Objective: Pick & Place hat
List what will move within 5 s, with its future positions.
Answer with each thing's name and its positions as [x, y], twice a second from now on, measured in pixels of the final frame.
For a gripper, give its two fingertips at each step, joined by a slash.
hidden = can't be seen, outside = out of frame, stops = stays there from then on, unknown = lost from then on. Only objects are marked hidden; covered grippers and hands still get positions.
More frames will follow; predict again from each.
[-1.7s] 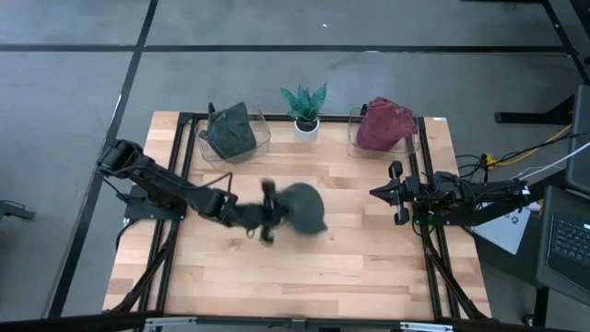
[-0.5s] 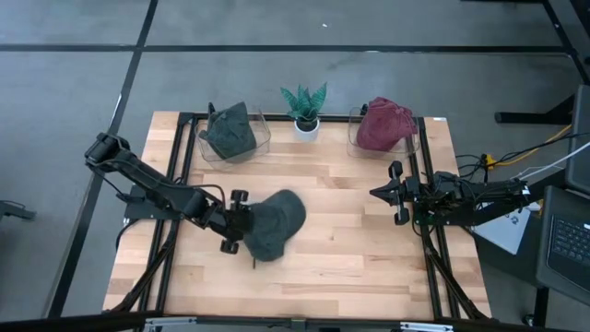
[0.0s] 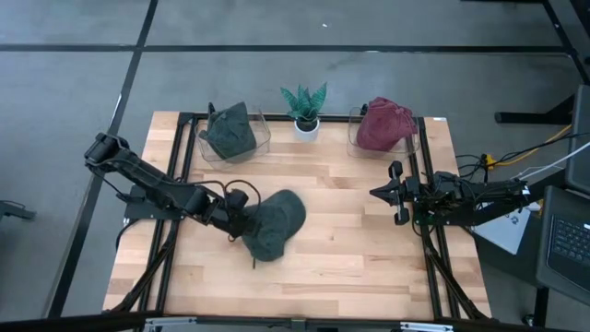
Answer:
dark green baseball cap: [273, 225] [278, 220] [280, 221] [276, 228] [271, 237] [265, 246] [269, 253] [269, 247] [268, 239] stops
robot's left gripper: [249, 222]/[259, 227] [252, 225]/[264, 223] [257, 229]/[264, 229] [256, 232]/[257, 233] [254, 226]/[254, 227] [261, 242]/[260, 243] [262, 239]/[262, 240] [259, 217]/[258, 220] [257, 213]/[257, 224] [255, 199]/[260, 211] [255, 198]/[263, 208]

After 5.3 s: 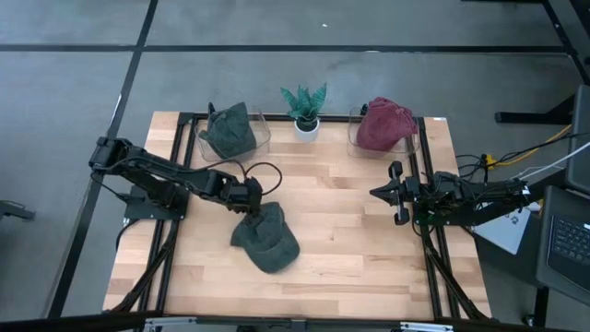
dark green baseball cap: [266, 238] [266, 238] [266, 238] [268, 238] [269, 238] [271, 233] [273, 228] [274, 214] [266, 181] [254, 157] [241, 137]
robot's left gripper: [253, 204]/[261, 214] [250, 203]/[258, 213] [252, 205]/[260, 215] [254, 211]/[262, 220] [262, 213]/[267, 218] [265, 214]/[265, 214] [266, 202]/[266, 202] [266, 189]/[266, 189] [264, 169]/[264, 169] [245, 129]/[245, 129] [224, 102]/[224, 102]

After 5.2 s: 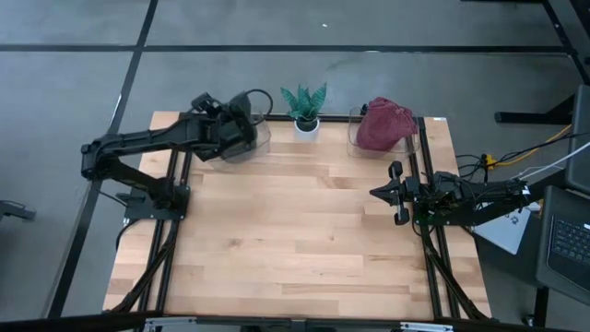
robot's left gripper: [226, 106]/[226, 106] [234, 120]/[234, 120] [227, 129]/[228, 129] [228, 137]/[232, 142] [224, 132]/[232, 141] [218, 125]/[227, 133] [252, 150]/[257, 163] [280, 185]/[279, 199] [260, 195]/[258, 208] [245, 193]/[243, 205] [236, 191]/[233, 203]

